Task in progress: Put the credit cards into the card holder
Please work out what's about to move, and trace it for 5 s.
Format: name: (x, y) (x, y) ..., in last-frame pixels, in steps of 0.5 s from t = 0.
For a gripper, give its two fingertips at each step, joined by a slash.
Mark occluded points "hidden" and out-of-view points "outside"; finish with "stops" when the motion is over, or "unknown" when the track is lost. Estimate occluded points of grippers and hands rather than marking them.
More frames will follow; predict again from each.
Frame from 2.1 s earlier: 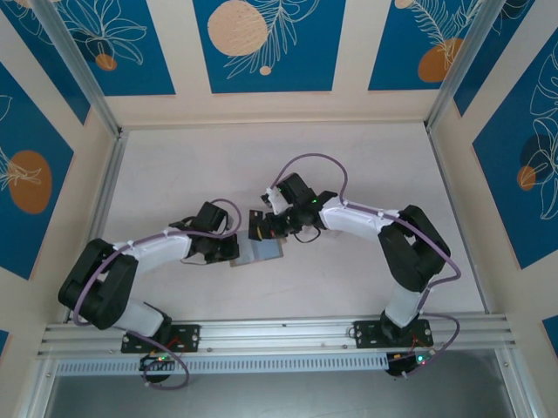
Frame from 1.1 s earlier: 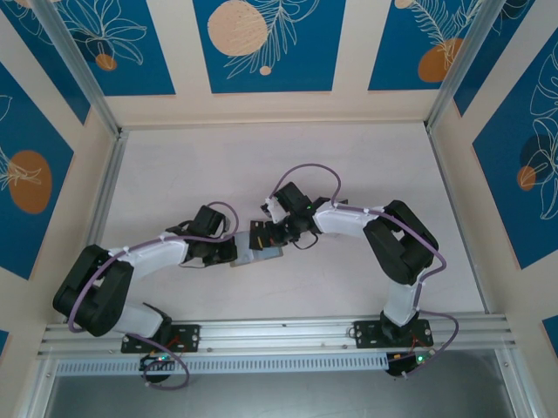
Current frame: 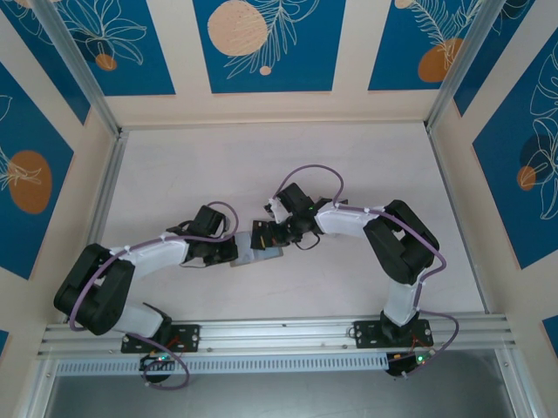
black credit card: (259, 235) (261, 234) (259, 234) (258, 235) (257, 238) (254, 243) (254, 243) (253, 244) (249, 245) (248, 248) (248, 251)
robot's left gripper: (235, 255)/(235, 255) (235, 255)/(236, 255) (235, 255)/(236, 255) (235, 255)/(235, 255) (234, 256)/(234, 256) (229, 255)/(230, 255) (222, 259)/(223, 259) stops
robot's right gripper: (264, 244)/(265, 244) (266, 242)/(266, 242) (262, 244)/(263, 244) (261, 245)/(262, 245) (259, 249)/(260, 249) (259, 255)/(259, 255) (258, 255)/(258, 255) (256, 255)/(256, 255) (251, 257)/(252, 257) (254, 262)/(254, 262) (250, 263)/(250, 263)

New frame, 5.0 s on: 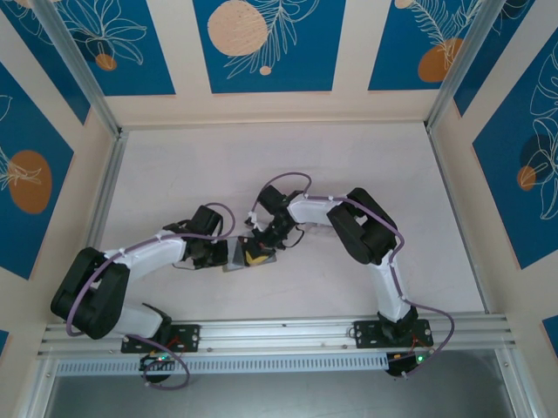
robot's left gripper: (223, 260)/(224, 260) (223, 260)/(224, 260) (224, 260)/(224, 260) (224, 261)/(225, 261) (224, 261)/(225, 261) (224, 261)/(225, 261) (225, 252)/(226, 252) (238, 246)/(239, 246) (243, 250)/(244, 250) (239, 252)/(240, 252) (237, 255)/(238, 255)
robot's right gripper: (250, 263)/(251, 263) (254, 267)/(255, 267) (256, 269)/(257, 269) (257, 269)/(257, 269) (251, 265)/(255, 265) (250, 257)/(254, 258) (251, 259)/(255, 260) (251, 258)/(255, 258) (255, 249)/(260, 250) (259, 249)/(266, 250) (259, 248)/(267, 250)

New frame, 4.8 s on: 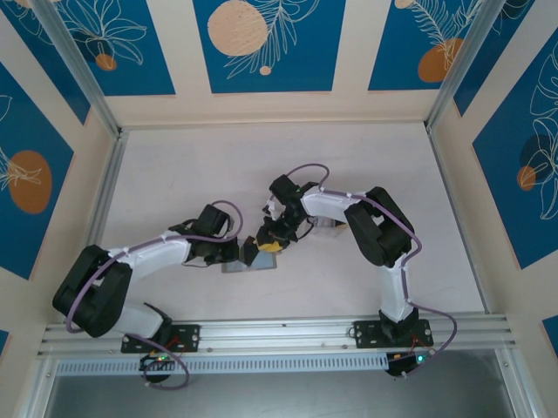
robot's left gripper: (236, 255)/(237, 255) (236, 255)/(236, 255) (236, 255)/(237, 255) (236, 255)/(237, 255) (236, 256)/(236, 256) (233, 258)/(235, 258) (223, 261)/(224, 261) stops
robot's right gripper: (259, 248)/(266, 250) (259, 249)/(267, 251) (251, 251)/(259, 253) (251, 251)/(260, 251) (250, 250)/(256, 251) (246, 248)/(247, 248) (245, 251)/(246, 251) (250, 254)/(250, 254) (251, 259)/(251, 259) (249, 259)/(250, 259) (241, 259)/(243, 260)

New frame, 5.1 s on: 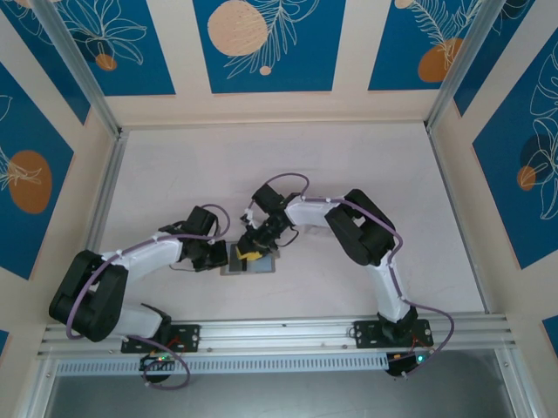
robot's right gripper: (239, 258)/(244, 259) (258, 258)/(259, 258) (255, 253)/(256, 253) (247, 254)/(247, 254) (246, 256)/(250, 256) (248, 257)/(252, 257) (248, 257)/(250, 257) (248, 257)/(250, 257) (257, 246)/(266, 244) (260, 250)/(261, 250) (245, 254)/(245, 253)

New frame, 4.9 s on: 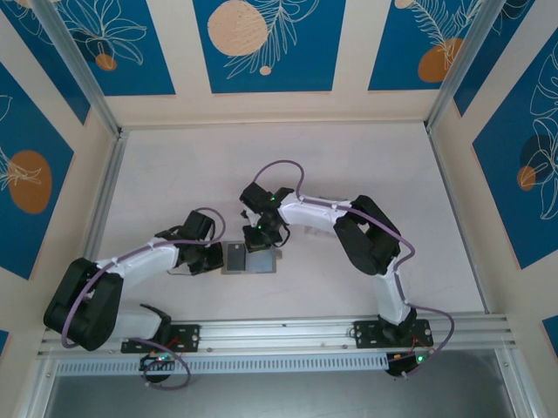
robot's left gripper: (221, 264)/(221, 264) (221, 264)/(221, 264) (221, 264)/(221, 264) (221, 264)/(221, 264) (221, 265)/(221, 265) (221, 264)/(221, 264) (221, 264)/(221, 264) (226, 258)/(233, 258) (235, 264)/(246, 267) (238, 258)/(247, 262) (230, 261)/(239, 265)
robot's right gripper: (252, 252)/(252, 251) (247, 253)/(255, 251) (261, 250)/(271, 246) (261, 250)/(270, 245) (263, 250)/(271, 244) (261, 251)/(265, 248) (251, 256)/(252, 256) stops

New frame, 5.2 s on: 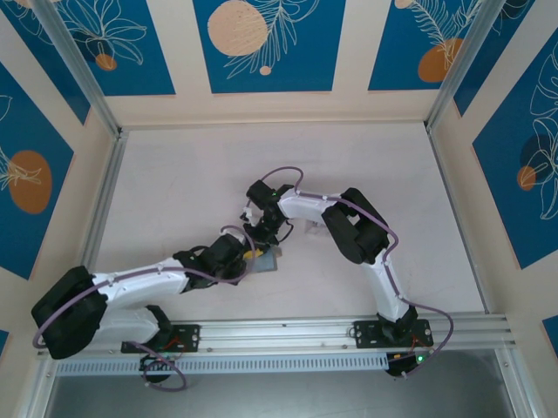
black credit card: hidden hidden hidden (234, 257) (236, 256) (241, 256) (247, 255) stops
open card holder with clear sleeves: (249, 257) (249, 257) (248, 257) (248, 257) (249, 256) (254, 254) (261, 251) stops
robot's left gripper: (231, 263)/(241, 266) (231, 263)/(238, 265) (230, 261)/(236, 262) (219, 253)/(228, 255) (212, 259)/(220, 259) (224, 261)/(229, 262) (231, 261)/(236, 262) (228, 256)/(234, 256) (233, 255)/(238, 255) stops
robot's right gripper: (243, 256)/(248, 257) (244, 253)/(250, 254) (253, 236)/(254, 235) (263, 252)/(264, 252) (263, 260)/(264, 260) (274, 254)/(275, 254) (253, 246)/(254, 246) (248, 250)/(249, 249) (250, 246)/(254, 246) (310, 205)/(320, 206) (322, 214)/(333, 216)

